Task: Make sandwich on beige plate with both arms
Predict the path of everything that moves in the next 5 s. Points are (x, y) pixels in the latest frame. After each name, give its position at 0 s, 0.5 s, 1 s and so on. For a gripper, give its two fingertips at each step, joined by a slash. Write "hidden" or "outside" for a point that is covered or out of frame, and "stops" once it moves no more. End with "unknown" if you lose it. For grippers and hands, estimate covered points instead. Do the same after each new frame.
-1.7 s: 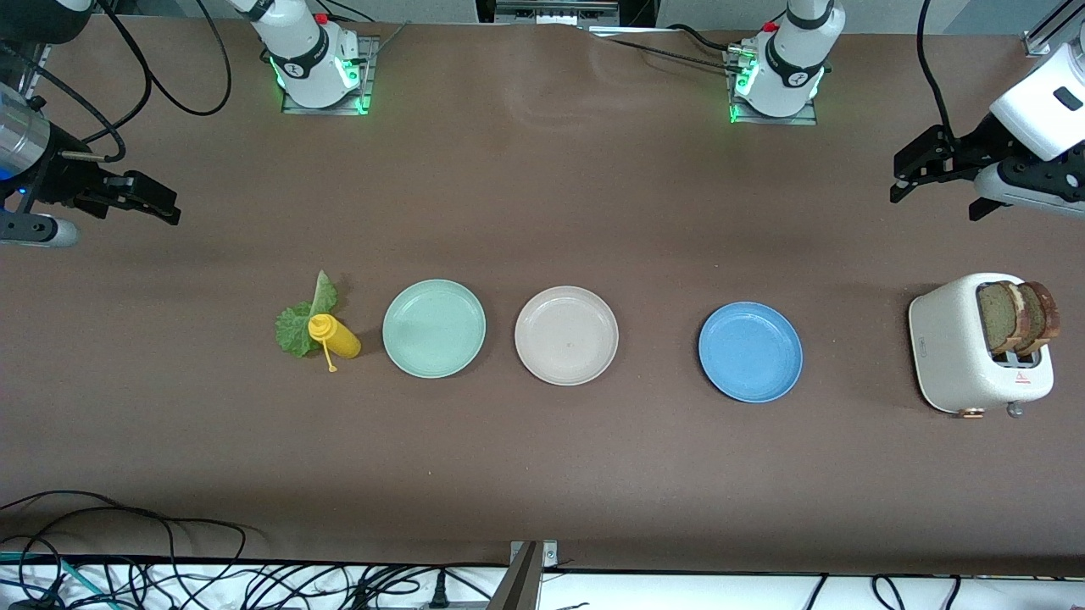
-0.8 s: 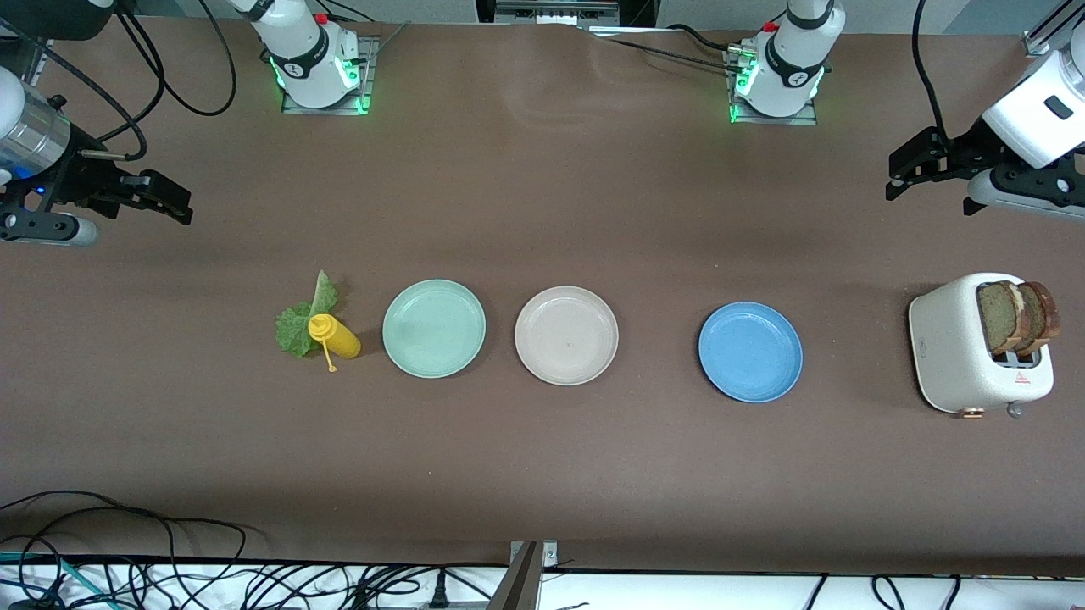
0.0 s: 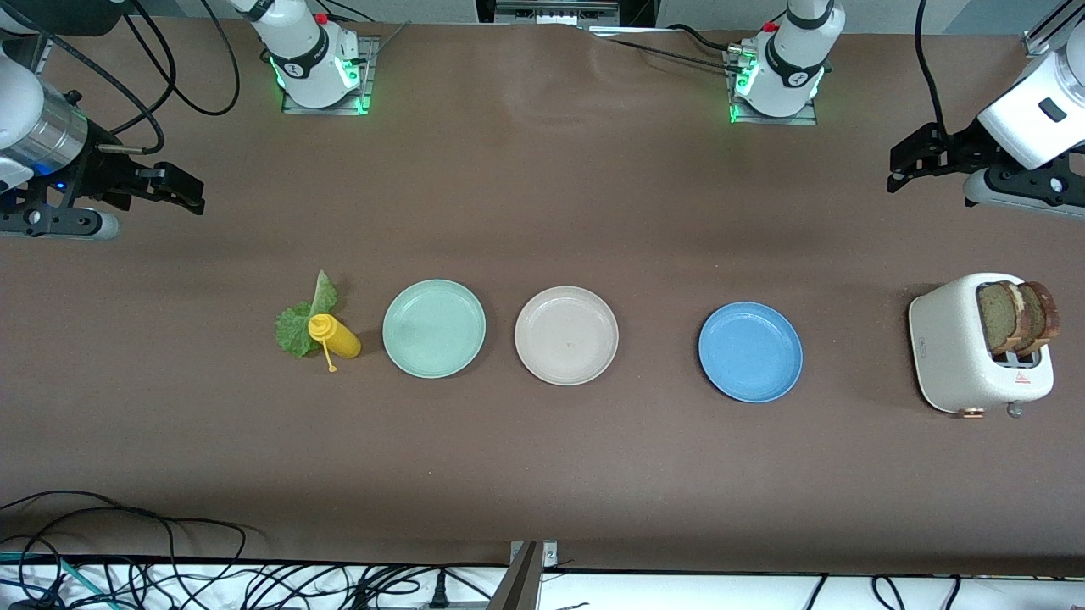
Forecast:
robot's left gripper: (893, 185)/(963, 198) (893, 179)/(963, 192) (896, 177)/(968, 190) (900, 177)/(972, 190) (901, 177)/(972, 190) (897, 176)/(968, 189) (896, 175)/(967, 189) (895, 175)/(966, 189) (890, 177)/(961, 191) (871, 196)/(938, 210) (866, 210)/(933, 225)
robot's right gripper: (130, 204)/(197, 209) (129, 205)/(196, 208) (121, 203)/(187, 209) (118, 199)/(185, 205) (120, 201)/(185, 207) (121, 201)/(186, 207) (123, 201)/(187, 207) (137, 209)/(198, 216) (167, 231)/(223, 237) (211, 245)/(259, 251) (242, 254)/(286, 261)

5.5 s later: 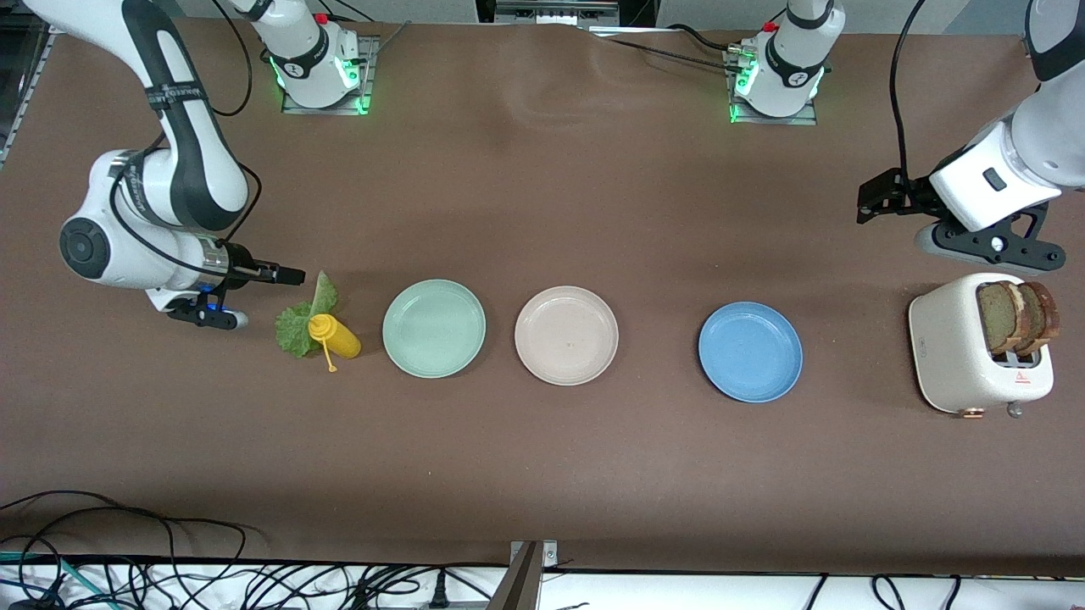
green lettuce leaf: (305, 319) (305, 319) (305, 319) (305, 319) (305, 319) (301, 319) (268, 317) (209, 309) (228, 302) (258, 296) (272, 289)
brown bread slice: (1004, 317) (1004, 317) (1004, 317) (1004, 317) (1004, 317) (1004, 317) (1009, 315) (1019, 308) (923, 304) (756, 305) (642, 305)
robot's left gripper: (863, 216)/(929, 231) (866, 227)/(931, 240) (908, 276)/(974, 282) (961, 297)/(1028, 298) (985, 315)/(1049, 318) (973, 310)/(1030, 313) (991, 303)/(1003, 304) (1037, 285)/(1044, 285) (949, 278)/(956, 280) (771, 278)/(776, 281) (627, 289)/(631, 292)
robot's right gripper: (257, 269)/(299, 277) (273, 273)/(313, 282) (289, 280)/(328, 288) (295, 283)/(334, 290) (303, 286)/(333, 292) (321, 289)/(323, 290) (282, 283)/(284, 283) (222, 269)/(224, 269) (232, 260)/(234, 261) (277, 252)/(279, 252) (289, 247)/(291, 247)

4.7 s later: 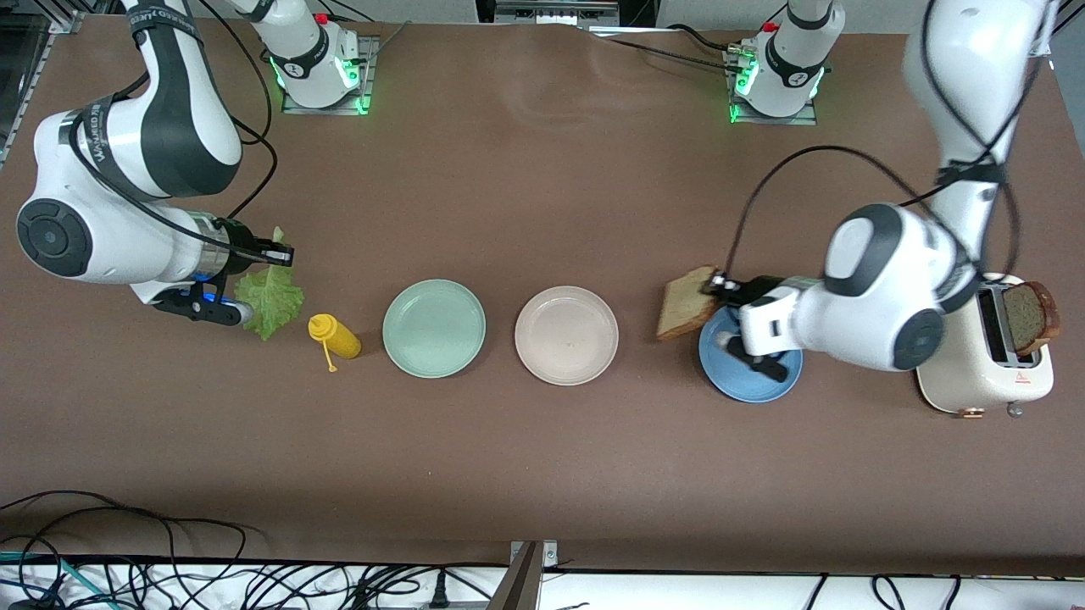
green lettuce leaf: (270, 293) (274, 287) (282, 282) (294, 281) (298, 281) (320, 281) (385, 284) (463, 295) (520, 308) (551, 318) (564, 324)
brown bread slice: (688, 303) (611, 307) (568, 312) (566, 320) (570, 328) stops
robot's left gripper: (706, 285)/(709, 287) (595, 286)/(599, 288) (582, 296)/(585, 298) (579, 303)/(586, 309) (610, 323)/(634, 346) (676, 329)/(708, 357) (760, 300)/(810, 325) (842, 266)/(905, 288) (876, 233)/(943, 250) (881, 229)/(951, 243) (877, 230)/(946, 240)
robot's right gripper: (283, 250)/(285, 251) (287, 241)/(289, 242) (297, 238)/(299, 239) (305, 237)/(307, 238) (307, 237)/(309, 238) (327, 238)/(329, 239) (403, 237)/(405, 238) (489, 250)/(492, 251) (540, 274)/(542, 274) (577, 286)/(579, 287) (576, 291)/(588, 294)

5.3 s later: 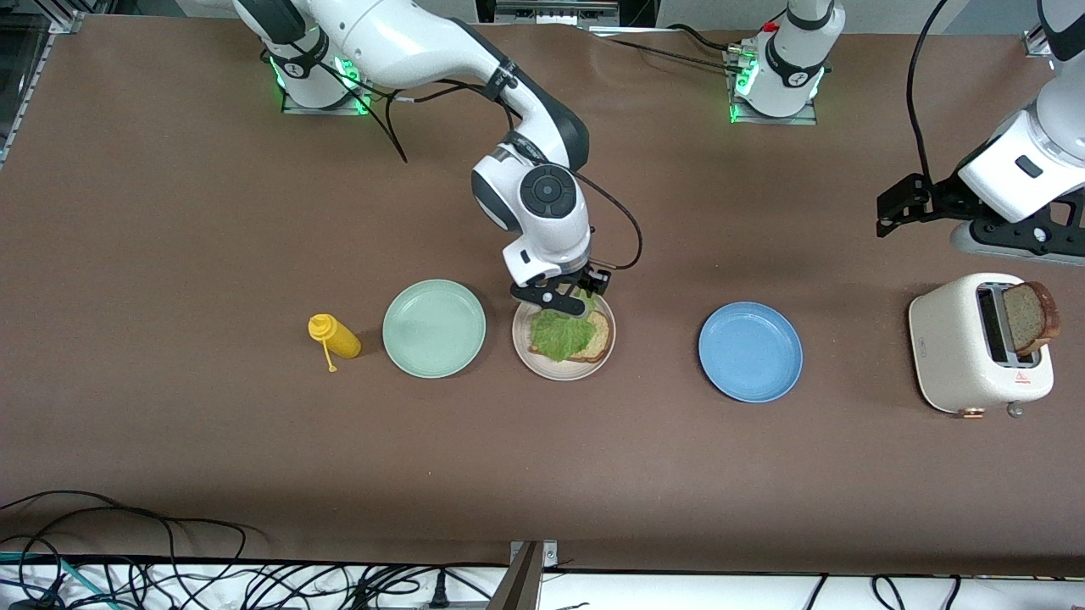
robot's right gripper: (557, 284)/(587, 293) (459, 272)/(508, 291) (391, 268)/(443, 286) (289, 269)/(345, 273) (239, 279)/(292, 263) (242, 297)/(287, 268) (258, 308)/(297, 275) (283, 327)/(314, 292) (292, 334)/(322, 300) (302, 341)/(332, 307) (311, 347)/(340, 313)

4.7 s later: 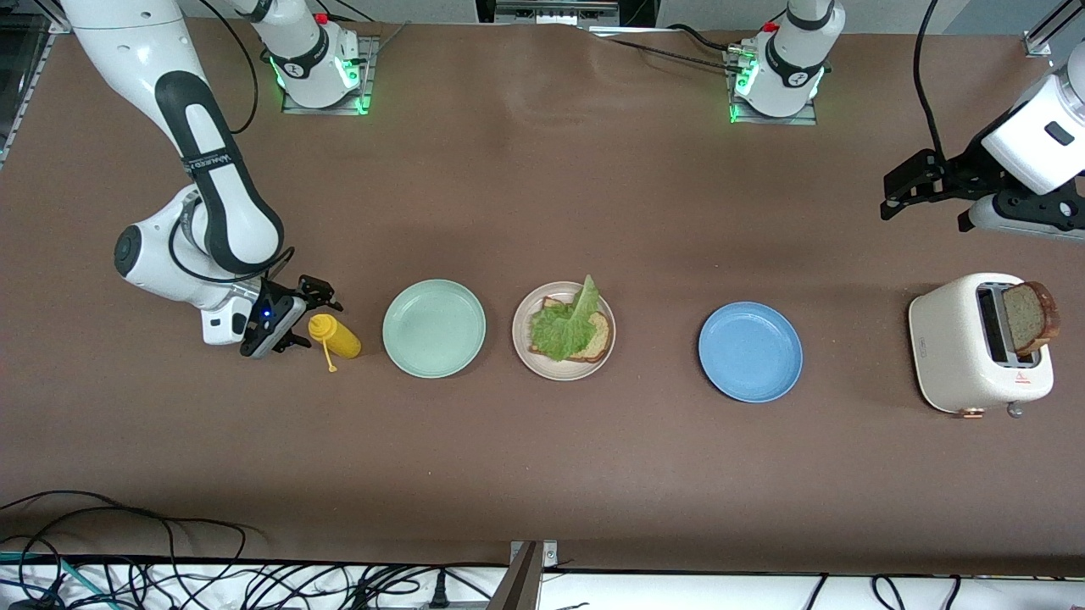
yellow mustard bottle: (336, 336) (336, 336) (336, 336) (337, 337) (337, 339) (335, 349) (332, 357) (369, 344) (413, 310) (444, 284) (472, 272)
robot's right gripper: (308, 342)/(337, 309) (313, 348)/(342, 314) (317, 349)/(346, 315) (322, 352)/(351, 318) (328, 351)/(354, 321) (334, 351)/(344, 338) (327, 359)/(336, 348) (359, 338)/(366, 332) (401, 301)/(409, 297) (435, 272)/(443, 270) (471, 262)/(479, 260)

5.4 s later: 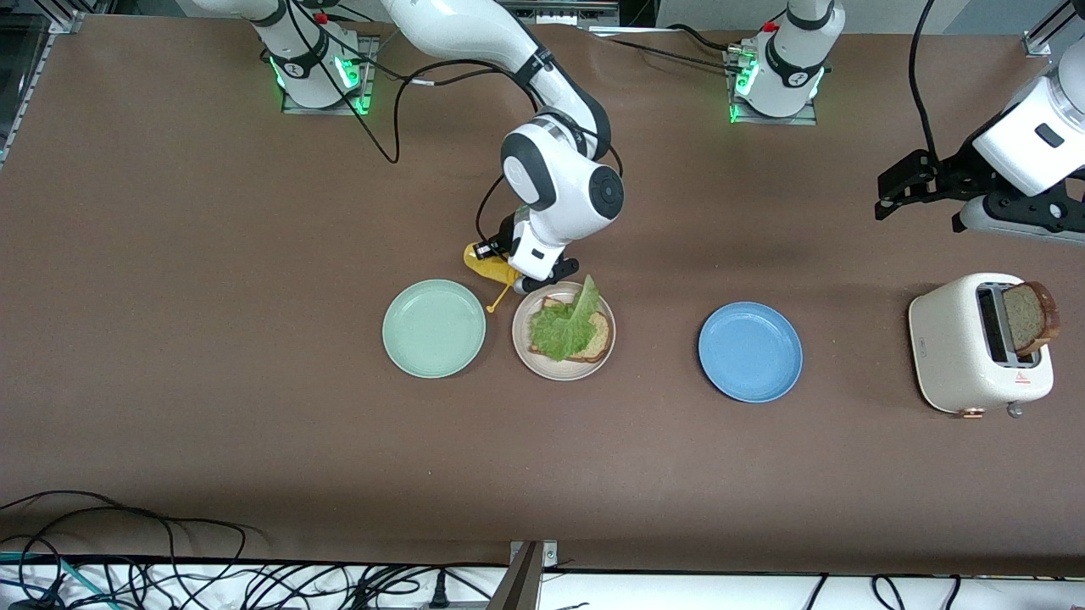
yellow mustard bottle: (492, 266) (487, 265) (478, 269) (421, 289) (363, 309) (319, 327) (330, 335) stops
robot's left gripper: (880, 213)/(950, 224) (879, 213)/(949, 224) (877, 213)/(947, 225) (876, 213)/(946, 225) (897, 236)/(968, 244) (924, 265)/(991, 273) (987, 293)/(1055, 303) (1022, 323)/outside (1027, 322)/outside (1006, 325)/(1059, 326) (1010, 325)/(1029, 324)
robot's right gripper: (478, 255)/(485, 252) (469, 256)/(474, 253) (465, 260)/(471, 256) (438, 270)/(445, 266) (361, 296)/(369, 292) (314, 313)/(321, 309) (329, 326)/(337, 322) (338, 336)/(346, 332) (335, 338)/(342, 334) (328, 341)/(344, 334) (302, 316)/(343, 299)

